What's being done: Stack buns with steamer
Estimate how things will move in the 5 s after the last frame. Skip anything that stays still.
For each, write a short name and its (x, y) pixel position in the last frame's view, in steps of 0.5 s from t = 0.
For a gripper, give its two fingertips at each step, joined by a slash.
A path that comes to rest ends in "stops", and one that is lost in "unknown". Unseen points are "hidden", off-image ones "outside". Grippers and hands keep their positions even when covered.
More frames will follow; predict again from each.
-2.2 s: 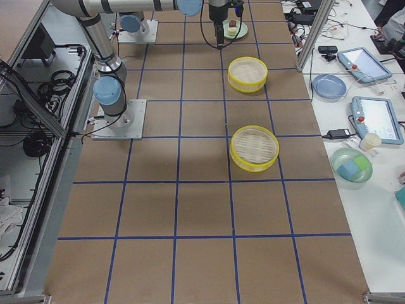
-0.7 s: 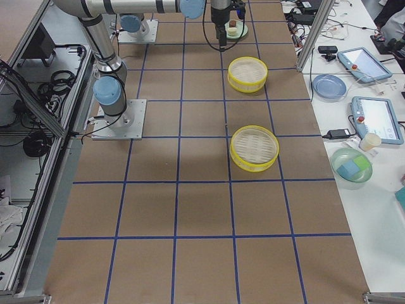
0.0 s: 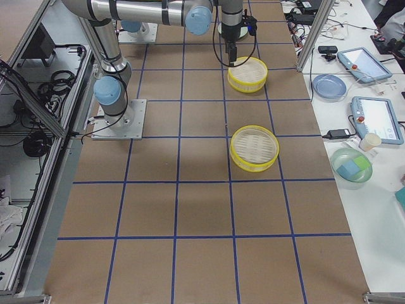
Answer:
white bun: hidden hidden hidden hidden hidden (233, 31) (237, 29) (240, 27) (242, 35) (244, 46) (245, 57)
robot's left gripper: outside outside outside/(223, 1) (230, 10)/(231, 16) (233, 21)/(234, 26) (234, 27)/(234, 31) (233, 31)/(234, 35) (241, 28)/(241, 28) (254, 28)/(254, 28) (253, 45)/(254, 45) (248, 58)/(248, 58)
robot's right gripper: (228, 53)/(231, 66) (236, 68)/(240, 81) (249, 91)/(255, 106) (259, 118)/(266, 134) (262, 140)/(267, 157) (260, 155)/(264, 171) (260, 161)/(262, 172) (259, 164)/(262, 172) (260, 165)/(261, 171) (260, 167)/(261, 169) (262, 164)/(263, 165)

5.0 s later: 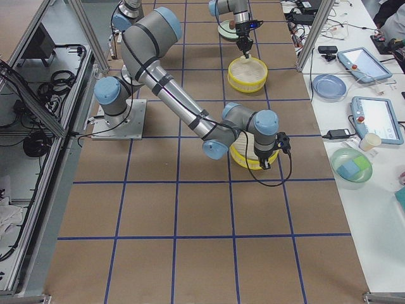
yellow steamer tier: (254, 146) (253, 139) (253, 131) (254, 121) (253, 106) (252, 89) (251, 71) (250, 64) stops
robot's left gripper: (247, 58)/(248, 58) (244, 57)/(253, 56) (244, 56)/(253, 55) (246, 47)/(254, 46) (242, 23)/(248, 27) (237, 9)/(238, 16) (235, 14)/(233, 22) (234, 23)/(231, 30) (233, 27)/(231, 31) (234, 26)/(233, 27) (235, 22)/(235, 23)
robot's right gripper: (262, 164)/(263, 165) (261, 156)/(262, 158) (260, 151)/(260, 152) (260, 141)/(260, 143) (259, 111)/(259, 112) (251, 78)/(251, 79) (249, 72)/(249, 73) (249, 80)/(249, 81) (246, 76)/(246, 77) stops

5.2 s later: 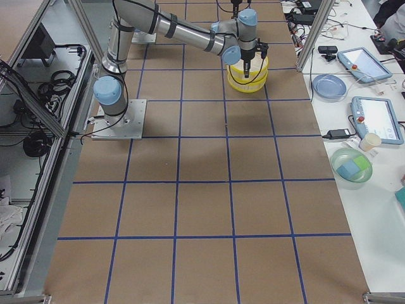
brown bun: hidden hidden hidden (236, 15) hidden hidden hidden (256, 23) (253, 35) (248, 46) (243, 54)
robot's left gripper: (235, 21)/(235, 22) (236, 19)/(236, 20) (237, 17)/(237, 18) (237, 17)/(237, 18) (237, 18)/(237, 19) (237, 18)/(237, 19) (244, 16)/(245, 17) (254, 21)/(256, 21) (255, 36)/(257, 36) (251, 50)/(253, 49) (247, 49)/(257, 46)
robot's right gripper: (247, 77)/(247, 78) (248, 77)/(248, 78) (248, 78)/(248, 79) (248, 78)/(248, 80) (248, 77)/(248, 81) (249, 66)/(249, 75) (231, 45)/(231, 57) (214, 35)/(216, 47) stops

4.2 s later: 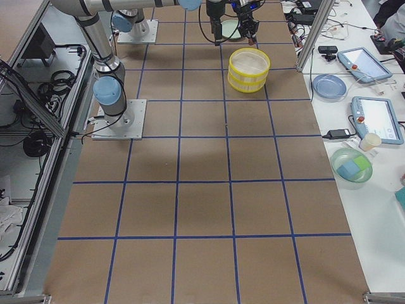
brown bun: (252, 41) (246, 49) (241, 57) (237, 63) stops
robot's left gripper: (253, 43)/(255, 43) (250, 51)/(254, 50) (246, 47)/(259, 42) (247, 43)/(259, 39) (242, 19)/(251, 22) outside outside outside stops

